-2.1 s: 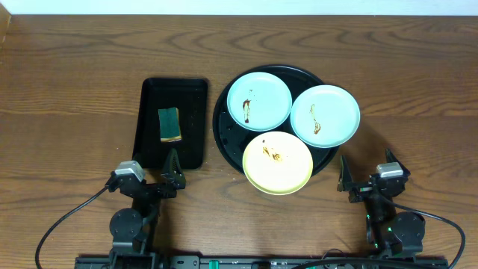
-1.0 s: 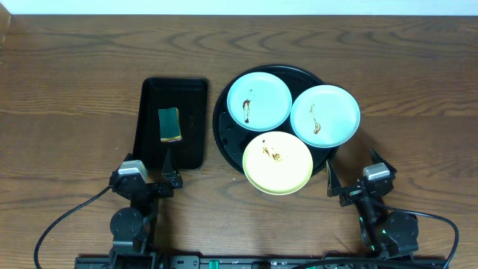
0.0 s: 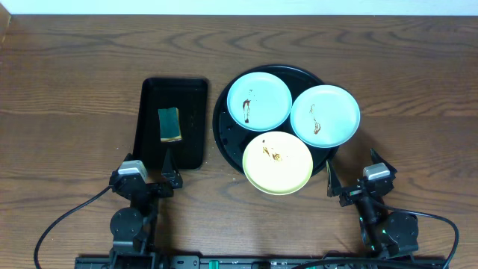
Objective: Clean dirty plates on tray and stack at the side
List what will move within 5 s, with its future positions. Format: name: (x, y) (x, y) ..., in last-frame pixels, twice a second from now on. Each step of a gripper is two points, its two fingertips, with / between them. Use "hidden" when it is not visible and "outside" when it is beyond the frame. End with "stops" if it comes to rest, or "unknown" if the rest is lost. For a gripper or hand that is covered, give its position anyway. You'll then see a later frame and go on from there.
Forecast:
robot's left gripper: (132, 156)/(169, 151) (133, 156)/(169, 151) (133, 160)/(170, 154) (133, 158)/(172, 152) (132, 131)/(172, 125) (141, 116)/(176, 111) (151, 127)/(181, 123) (160, 128)/(178, 126) (162, 127)/(176, 125) (164, 128)/(175, 126) (169, 127)/(170, 127)
robot's right gripper: (329, 160)/(368, 150) (330, 159)/(369, 150) (333, 158)/(371, 155) (326, 150)/(363, 146) (317, 150)/(352, 143) (316, 151)/(349, 144) stops

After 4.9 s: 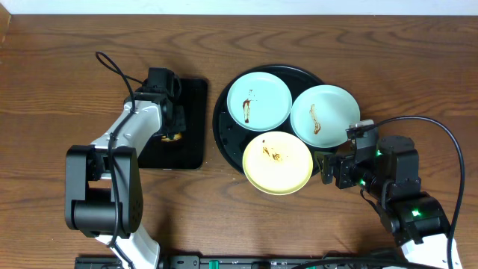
green and yellow sponge: (170, 124) (170, 125) (170, 118) (181, 118) (208, 118) (252, 137) (274, 147) (282, 157) (282, 159) (291, 163) (278, 155)
yellow plate: (277, 163) (277, 163) (277, 163) (277, 163) (277, 163) (277, 163) (279, 172) (279, 165) stops
robot's left gripper: (169, 127)/(170, 127) (167, 127)/(169, 127) (166, 119)/(168, 119) (168, 119)/(170, 119) (204, 121)/(205, 121) (253, 140)/(254, 141) (269, 148)/(270, 149) (278, 160)/(280, 160) (278, 160)/(279, 160) (287, 166)/(289, 166) (272, 154)/(273, 154)
robot's right gripper: (316, 152)/(349, 147) (316, 153)/(349, 148) (324, 152)/(357, 149) (325, 152)/(357, 149) (321, 152)/(334, 151) (310, 166)/(318, 167) (310, 169)/(310, 169) (310, 162)/(310, 162) stops

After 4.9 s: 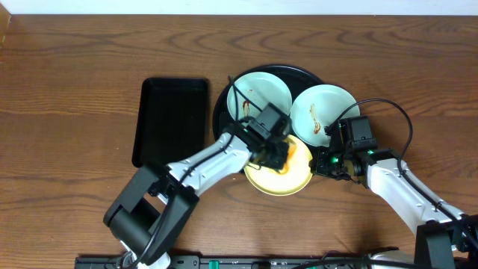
green and yellow sponge: (283, 158) (260, 143) (248, 126) (207, 124) (181, 122) (176, 121) stops
yellow plate: (278, 164) (277, 163) (278, 167) (283, 154) (292, 136) (297, 126) (300, 124) (318, 117) (366, 124) (394, 131) (412, 135)
robot's left gripper: (279, 159)/(280, 160) (255, 142)/(257, 142) (244, 129)/(246, 129) (206, 128)/(208, 127) (172, 123)/(173, 123) stops
robot's right gripper: (311, 163)/(311, 163) (310, 164)/(310, 164) (310, 165)/(310, 165) (316, 150)/(316, 150) (319, 118)/(319, 118) (321, 111)/(321, 111) (324, 109)/(324, 109) (337, 115)/(337, 115) (415, 126)/(415, 126) (424, 149)/(424, 149) (451, 154)/(451, 154)

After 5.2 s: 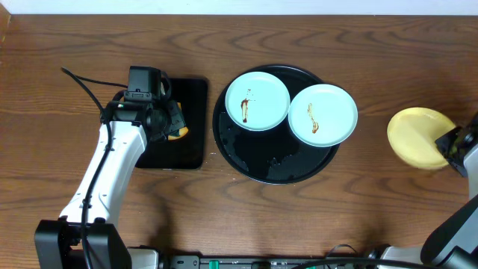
green and yellow sponge: (176, 121) (176, 122) (176, 122) (176, 122) (203, 124) (247, 129) (282, 139) (303, 155) (307, 162) (302, 159) (291, 150)
light blue plate: (323, 115) (323, 115) (323, 115) (321, 120) (311, 131) (299, 142) (296, 150) (297, 151) (297, 147) (292, 141) (284, 136)
robot's left gripper: (171, 123)/(173, 123) (171, 124)/(173, 123) (171, 124)/(173, 123) (171, 124)/(173, 124) (182, 124)/(184, 123) (250, 130)/(251, 130) (278, 143)/(280, 143) (300, 159)/(301, 159) (307, 170)/(308, 170) (300, 166)/(301, 166) (288, 150)/(289, 150)
robot's right gripper: (450, 147)/(461, 160) (411, 115)/(428, 126) (344, 118)/(360, 119) (352, 124)/(352, 124) (351, 124)/(351, 124) (332, 139)/(332, 139) (329, 145)/(329, 145) (330, 147)/(330, 147) (330, 148)/(330, 148) (332, 152)/(332, 152) (333, 156)/(333, 156)

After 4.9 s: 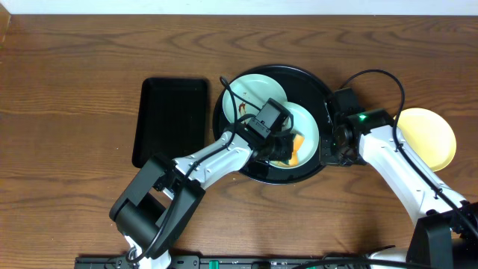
green and yellow sponge: (292, 149) (288, 152) (288, 152) (283, 145) (277, 121) (279, 117) (283, 118) (286, 119) (285, 128) (295, 137) (296, 136)
light blue plate: (285, 135) (280, 137) (279, 137) (282, 132) (288, 130) (292, 133) (295, 136) (298, 138) (298, 141) (297, 148) (296, 150)
robot's left gripper: (288, 151)/(289, 151) (282, 156)/(284, 156) (282, 156)/(284, 156) (274, 147)/(275, 147) (268, 123)/(269, 123) (275, 114)/(276, 114) (280, 119)/(281, 119) (279, 122)/(280, 122) (279, 130)/(281, 130) (288, 137)/(290, 137) (289, 144)/(290, 145)
robot's right gripper: (334, 158)/(334, 158) (322, 126)/(322, 126) (303, 138)/(303, 138) (305, 144)/(305, 144) (306, 150)/(306, 150) (310, 158)/(310, 158) (313, 152)/(323, 152) (335, 136)/(345, 137) (328, 141)/(328, 141) (328, 148)/(328, 148) (327, 149)/(327, 149)

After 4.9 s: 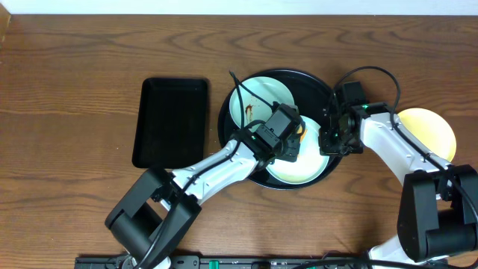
green and yellow sponge: (296, 136) hidden hidden hidden (224, 119) (211, 119) stops
light blue plate: (296, 149) (295, 150) (295, 150) (307, 133) (317, 120) (322, 121) (326, 118) (327, 110) (330, 108) (361, 118) (410, 133)
robot's left gripper: (290, 143)/(291, 144) (276, 146)/(277, 146) (265, 141)/(267, 141) (239, 139)/(240, 139) (215, 125)/(216, 125) (202, 121)/(203, 120) stops
robot's right gripper: (327, 149)/(327, 149) (326, 150)/(326, 150) (327, 152)/(327, 152) (336, 139)/(336, 139) (348, 115)/(348, 115) (345, 108)/(345, 108) (353, 104)/(353, 104) (353, 98)/(353, 98) (349, 88)/(349, 88) (381, 98)/(381, 98) (456, 128)/(456, 128)

